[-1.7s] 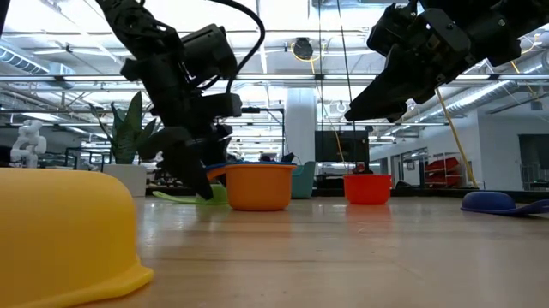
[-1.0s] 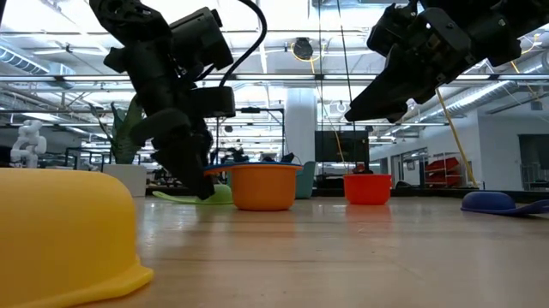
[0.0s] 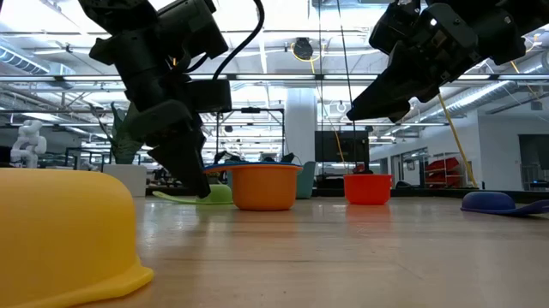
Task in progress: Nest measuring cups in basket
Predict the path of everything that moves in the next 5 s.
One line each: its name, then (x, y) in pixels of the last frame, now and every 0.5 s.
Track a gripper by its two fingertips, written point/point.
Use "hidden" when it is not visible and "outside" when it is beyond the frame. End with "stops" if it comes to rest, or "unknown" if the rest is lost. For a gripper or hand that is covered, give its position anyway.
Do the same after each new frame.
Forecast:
robot's left gripper: (208, 192)/(205, 195) (208, 191)/(207, 195) (206, 146)/(205, 144) (229, 77)/(229, 67) (229, 83)/(231, 69) (246, 58)/(246, 45) (251, 54)/(252, 45) (251, 54)/(252, 46) (254, 47)/(256, 35) (253, 33)/(254, 19) (250, 10)/outside
robot's right gripper: (357, 103)/(353, 112) (357, 103)/(353, 112) (365, 66)/(363, 78) (364, 79)/(369, 85) (368, 122)/(371, 118) (379, 142)/(386, 137) (359, 161)/(362, 160) (377, 174)/(378, 173) (392, 169)/(394, 169) (382, 161)/(385, 163) (375, 143)/(377, 144)

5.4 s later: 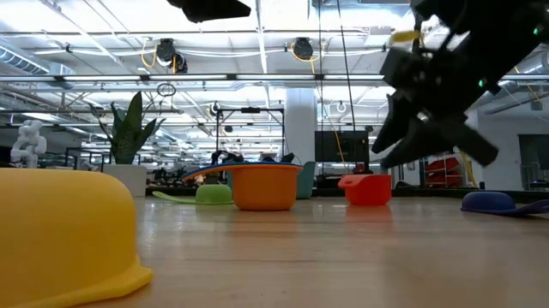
red measuring cup: (366, 189) (366, 189) (366, 182) (365, 169) (364, 145) (362, 121) (362, 112) (359, 109) (348, 100) (338, 92) (318, 95)
robot's left gripper: (250, 12)/outside (250, 17)/outside (250, 20)/(250, 2) (251, 16)/outside (266, 29)/(272, 25) (304, 45)/(310, 45) (311, 80)/(316, 79) (313, 79)/(317, 78) (322, 81)/(323, 80) (319, 85)/(319, 85) (268, 37)/(268, 37)
robot's right gripper: (385, 160)/(377, 147) (365, 178)/(357, 161) (345, 171)/(344, 169) (335, 129)/(335, 129) (337, 75)/(337, 75) (336, 78)/(336, 78) (336, 78)/(336, 78) (336, 78)/(336, 78) (336, 79)/(336, 79) (336, 73)/(337, 74) (362, 47)/(361, 51)

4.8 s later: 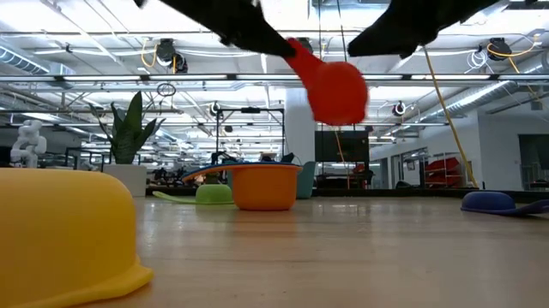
red measuring cup: (332, 86) (296, 107) (268, 125) (272, 132) (270, 136) (267, 141) (266, 151) (265, 166) (264, 172) stops
robot's left gripper: (293, 52)/(293, 52) (248, 48)/(247, 48) (243, 82)/(243, 82) (247, 89)/(246, 91) (247, 91)/(244, 99) (238, 107)/(231, 119) (217, 135)/(210, 144) (199, 151)/(192, 159) (198, 149)/(198, 151) (211, 130)/(219, 124) (220, 168)/(233, 172)
robot's right gripper: (353, 47)/(352, 50) (366, 54)/(365, 58) (367, 58)/(366, 61) (367, 58)/(366, 61) (367, 58)/(366, 61) (367, 58)/(366, 62) (367, 58)/(366, 62) (367, 58)/(366, 62) (367, 58)/(366, 62) (369, 58)/(368, 62) (373, 64)/(371, 68)

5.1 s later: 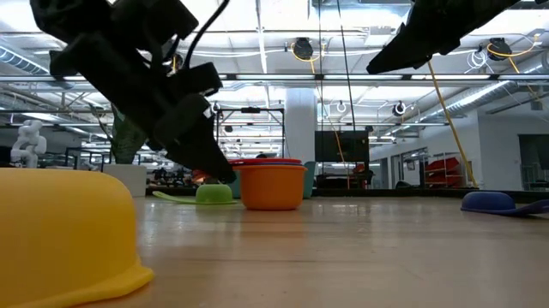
robot's left gripper: (220, 175)/(234, 180) (223, 184)/(230, 187) (221, 187)/(223, 191) (219, 189)/(222, 192) (201, 150)/(203, 154) (186, 137)/(184, 134) (195, 64)/(187, 31) (184, 40)/outside (199, 44)/(191, 0) (202, 45)/(194, 6) (200, 50)/(191, 14)
robot's right gripper: (373, 64)/(371, 68) (374, 66)/(372, 69) (374, 65)/(372, 69) (372, 62)/(370, 65) (392, 35)/(388, 45) (526, 7)/(511, 29) outside outside outside outside outside

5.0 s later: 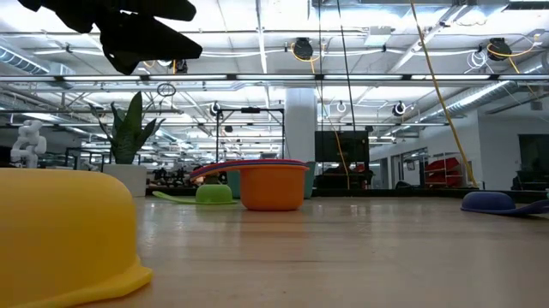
teal measuring cup: hidden hidden (546, 192) (485, 161) (410, 121) (335, 81) (293, 95) (269, 121) (264, 137) (264, 148) (266, 168)
robot's left gripper: (200, 50)/(191, 14) (201, 48)/(193, 11) (207, 51)/(200, 17) (219, 46)/(215, 20) (202, 118)/(204, 115) (164, 146)/(164, 153) (146, 153)/(145, 161) (140, 154)/(139, 161) (142, 152)/(141, 160) (146, 150)/(146, 157) (168, 139)/(171, 142)
robot's right gripper: outside outside outside outside (489, 81)/(489, 81) (359, 78)/(358, 78) (306, 97)/(306, 97) (298, 139)/(298, 139) (296, 151)/(296, 151) (296, 151)/(286, 146) (302, 132)/(289, 127)

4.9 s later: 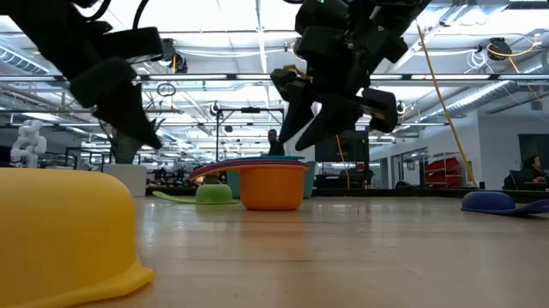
robot's left gripper: (159, 144)/(161, 148) (205, 136)/(206, 135) (232, 142)/(229, 134) (229, 159)/(226, 146) (223, 165)/(215, 149) (216, 165)/(203, 143) (210, 154)/(204, 142) (176, 102)/(150, 73) outside outside outside
robot's right gripper: (302, 142)/(288, 136) (338, 113)/(325, 112) (369, 90)/(355, 89) (382, 65)/(366, 67) (389, 61)/(371, 64) (389, 60)/(371, 62) (388, 60)/(371, 63) (386, 56)/(371, 62) (369, 52)/(360, 63) (348, 21)/(338, 42) outside

